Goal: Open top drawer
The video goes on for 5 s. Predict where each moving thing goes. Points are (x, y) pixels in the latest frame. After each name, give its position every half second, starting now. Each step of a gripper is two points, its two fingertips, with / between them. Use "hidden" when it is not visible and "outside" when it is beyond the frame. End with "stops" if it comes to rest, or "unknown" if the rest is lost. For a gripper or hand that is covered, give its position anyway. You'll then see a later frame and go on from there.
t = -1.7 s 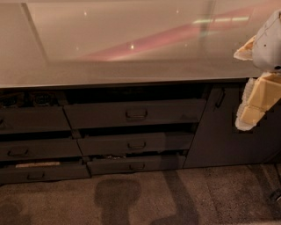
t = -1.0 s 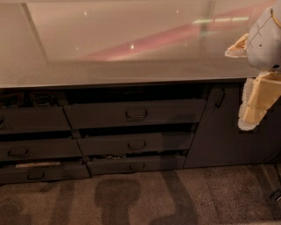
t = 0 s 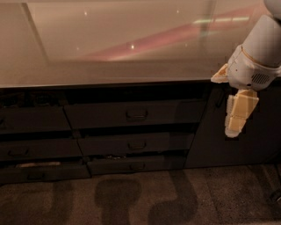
robot gripper with yellow fingers: (212, 80)/(231, 134) (202, 79)/(222, 132) (179, 80)/(200, 133) (167, 85)/(191, 137) (161, 91)/(187, 148) (156, 99)/(186, 161) (155, 101)/(186, 164) (159, 100)/(187, 160) (162, 99)/(189, 154) (164, 98)/(190, 149) (167, 97)/(191, 144)

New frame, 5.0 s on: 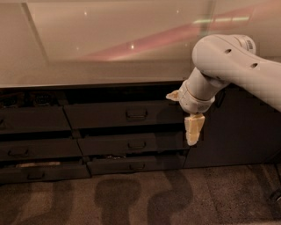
robot gripper with yellow fingers: (167, 97)/(191, 144) (166, 94)/(193, 140) (166, 92)/(194, 136) (171, 91)/(197, 135) (169, 91)/(195, 134) (163, 92)/(190, 134) (151, 96)/(180, 134) (147, 98)/(176, 135) (150, 97)/(176, 137) (152, 95)/(175, 137) (153, 93)/(175, 132)

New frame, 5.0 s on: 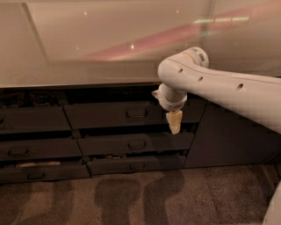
robot gripper with yellow fingers: (153, 93)/(175, 132) (153, 93)/(175, 133) (154, 93)/(175, 133) (154, 93)/(175, 134) (153, 94)/(174, 134) (155, 95)/(176, 133) (156, 96)/(177, 133) (156, 97)/(177, 134) stops

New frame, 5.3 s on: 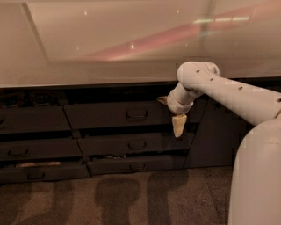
robot gripper with yellow fingers: (158, 99)/(177, 136) (158, 99)/(172, 130) (158, 99)/(166, 121) (158, 99)/(163, 117) (158, 99)/(164, 117) (158, 100)/(164, 117) (158, 101)/(164, 117) (159, 102)/(164, 116) (159, 104)/(164, 116) (160, 105)/(165, 116) (161, 106)/(165, 116)

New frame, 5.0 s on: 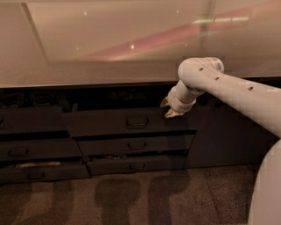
dark gray drawer: (136, 115) (136, 116) (136, 117) (136, 118) (136, 120) (136, 120) (136, 122) stops
robot gripper with yellow fingers: (161, 106)/(165, 116) (161, 107)/(166, 117) (161, 109)/(166, 120) (161, 111)/(166, 121) (160, 112)/(165, 123) (161, 113)/(165, 124) (162, 116)/(166, 127) (161, 116)/(166, 127) (161, 116)/(166, 127) (161, 118)/(166, 127) (162, 119)/(166, 127)

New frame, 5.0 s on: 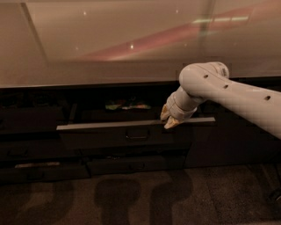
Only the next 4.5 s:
dark gray drawer: (136, 123) (136, 123) (136, 123) (136, 123) (136, 123) (136, 125) (137, 127) (137, 127) (137, 127) (137, 132)
robot gripper with yellow fingers: (162, 119)/(166, 127) (162, 115)/(164, 118) (162, 107)/(165, 111) (164, 107)/(167, 110) (166, 116)/(168, 118) (166, 119)/(168, 121) (165, 120)/(167, 122) (163, 120)/(166, 122) (162, 120)/(165, 123) (163, 125)/(166, 128)

